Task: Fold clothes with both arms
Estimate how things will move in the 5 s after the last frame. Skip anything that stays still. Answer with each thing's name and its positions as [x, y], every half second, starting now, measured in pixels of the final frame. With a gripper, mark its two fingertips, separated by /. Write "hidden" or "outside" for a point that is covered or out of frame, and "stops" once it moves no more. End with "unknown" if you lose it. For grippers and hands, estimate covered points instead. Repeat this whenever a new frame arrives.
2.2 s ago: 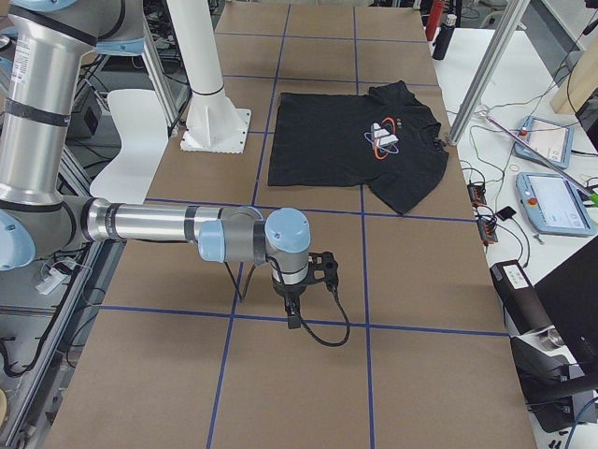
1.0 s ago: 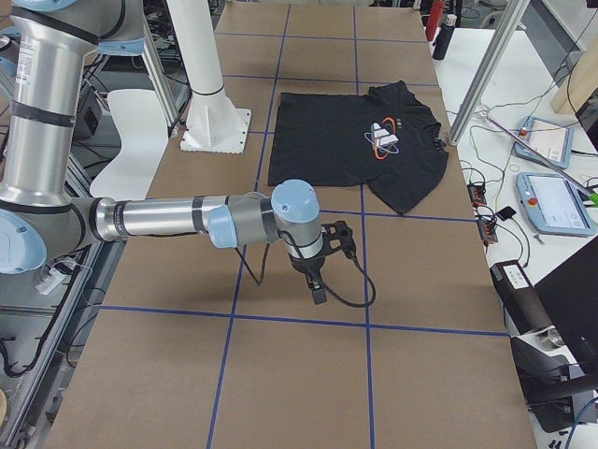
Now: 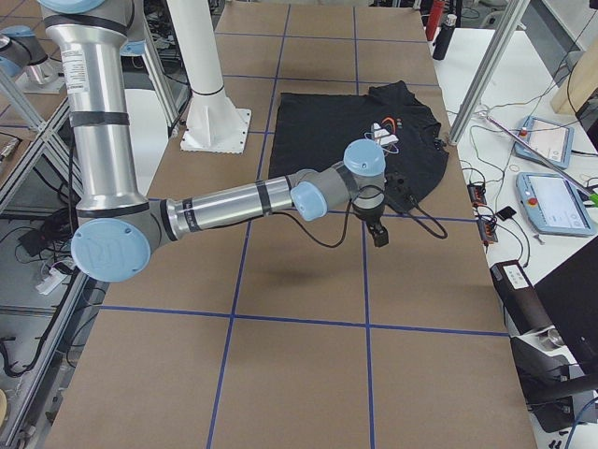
robot's left gripper: outside outside outside/[358, 2] outside/[358, 5] outside/[358, 5] outside/[358, 5] outside/[358, 5] outside/[358, 6] outside/[357, 6] [367, 0]/[358, 9] [379, 16]/[373, 24]
robot's right gripper: [363, 216]/[378, 241] [385, 181]/[395, 202] [396, 185]/[404, 205] [396, 194]/[403, 211] [397, 202]/[403, 216] [402, 208]/[404, 213] [406, 199]/[406, 199] [400, 164]/[400, 164] [390, 139]/[390, 139] [391, 137]/[390, 141] [389, 134]/[389, 150]

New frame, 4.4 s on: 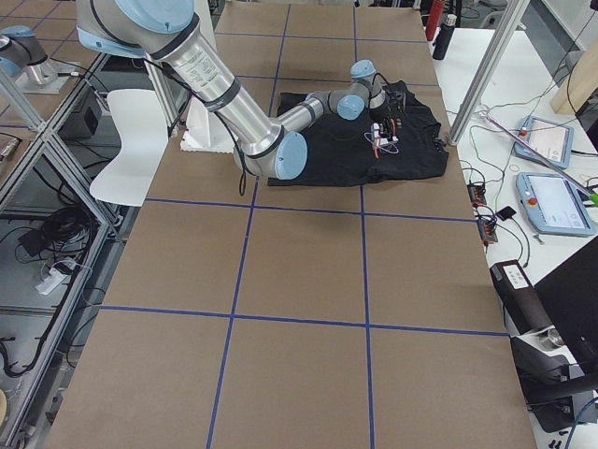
robot's left gripper: outside/[357, 8] [376, 12]/[370, 20] [391, 41]/[387, 49] [399, 62]/[398, 71] [401, 75]/[402, 83] [401, 79]/[402, 85] [400, 83]/[401, 87] [400, 79]/[400, 79] [397, 80]/[397, 80] [398, 102]/[398, 102] [400, 106]/[401, 106]
robot's right gripper: [390, 138]/[390, 141] [390, 133]/[389, 148] [384, 148]/[387, 165] [375, 172]/[382, 192] [373, 178]/[381, 198] stops

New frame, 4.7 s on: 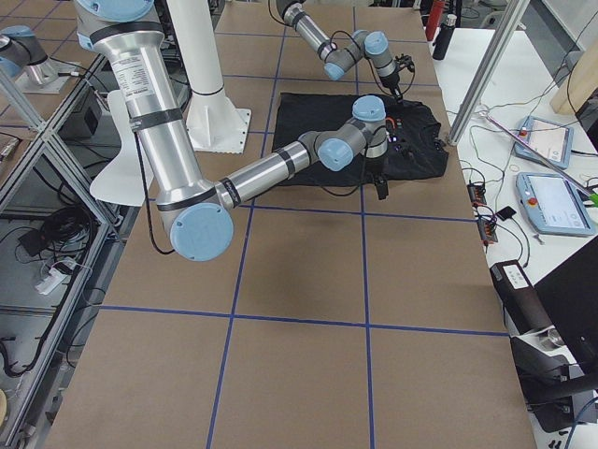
robot's left gripper: [399, 105]/[399, 105] [401, 104]/[402, 107] [382, 83]/[383, 91] [345, 70]/[343, 78] [311, 76]/[309, 83] [295, 82]/[294, 91] [291, 86]/[290, 95] [289, 89]/[288, 98] [287, 92]/[286, 99] stops
robot's right gripper: [374, 178]/[382, 198] [374, 176]/[382, 195] [364, 157]/[368, 177] [337, 147]/[337, 166] [301, 147]/[298, 166] [289, 145]/[286, 165] stops

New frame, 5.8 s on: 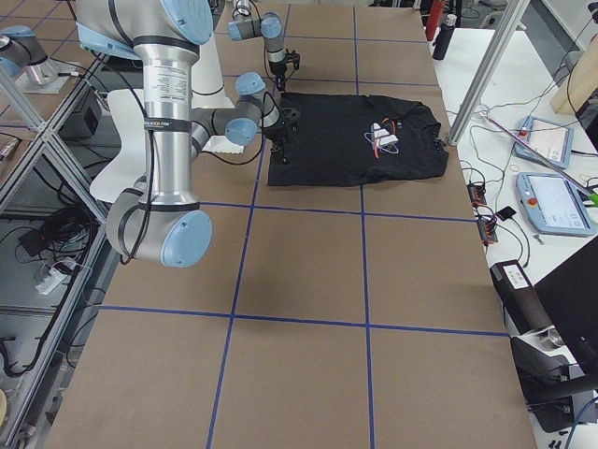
robot's right gripper: [289, 144]/[286, 163] [288, 145]/[286, 164] [284, 151]/[281, 170] [280, 166]/[277, 183] [273, 178]/[271, 189] [270, 179]/[268, 189] [269, 180]/[268, 188] [269, 182]/[268, 187] [270, 182]/[269, 187] [271, 183]/[271, 186] [272, 177]/[272, 177]

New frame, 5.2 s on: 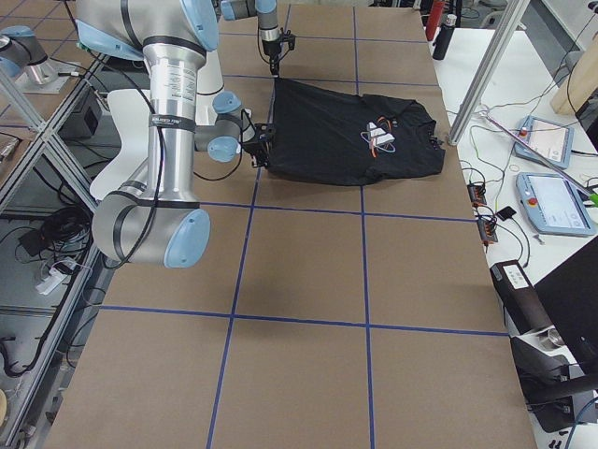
black printed T-shirt: [352, 135] [343, 135] [334, 136] [325, 137] [331, 137] [338, 137] [345, 139] [347, 139] stops
robot's left gripper: [277, 83]/[277, 83] [255, 68]/[255, 68] [251, 66]/[251, 66] [278, 66]/[278, 67] [302, 64]/[302, 64] [325, 62]/[325, 62] [349, 65]/[349, 66] [365, 78]/[365, 79] [372, 84]/[372, 84] [376, 80]/[376, 82] [367, 69]/[364, 78]
robot's right gripper: [268, 167]/[268, 167] [234, 144]/[234, 144] [234, 137]/[234, 137] [272, 146]/[272, 147] [305, 141]/[305, 142] [337, 144]/[337, 145] [358, 143]/[358, 143] [366, 158]/[366, 158] [368, 168]/[368, 168] [370, 168]/[370, 169] [368, 150]/[366, 164]

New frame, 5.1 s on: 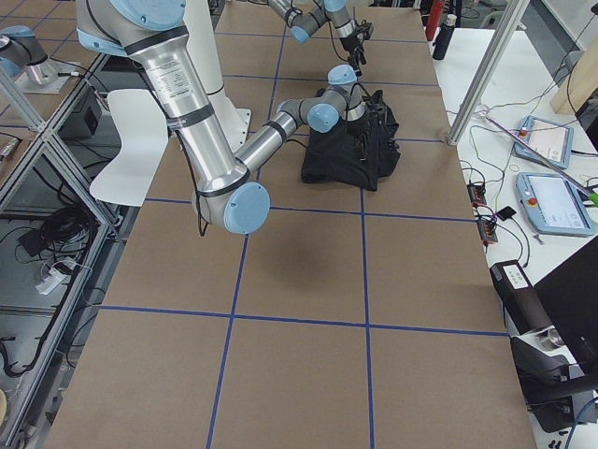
black printed T-shirt: [350, 139] [350, 139] [350, 139] [350, 139] [350, 139] [350, 131] [349, 121] [349, 111] [356, 108] [361, 106] [364, 106]
robot's left gripper: [363, 65]/[359, 76] [340, 71]/[335, 80] [326, 82]/[323, 91] [326, 89]/[323, 96] [326, 93]/[324, 96] [321, 94]/[321, 94] [323, 83]/[323, 83] [354, 66]/[354, 66] [390, 65]/[389, 66] [391, 53]/[387, 63] [383, 48]/[378, 58]
robot's right gripper: [366, 147]/[365, 162] [359, 140]/[358, 157] [358, 139]/[357, 157] [358, 140]/[357, 157] [358, 140]/[357, 157] [357, 140]/[356, 158] [351, 136]/[350, 154] [345, 130]/[343, 148] [342, 128]/[340, 146] [344, 122]/[341, 139] [357, 121]/[351, 136]

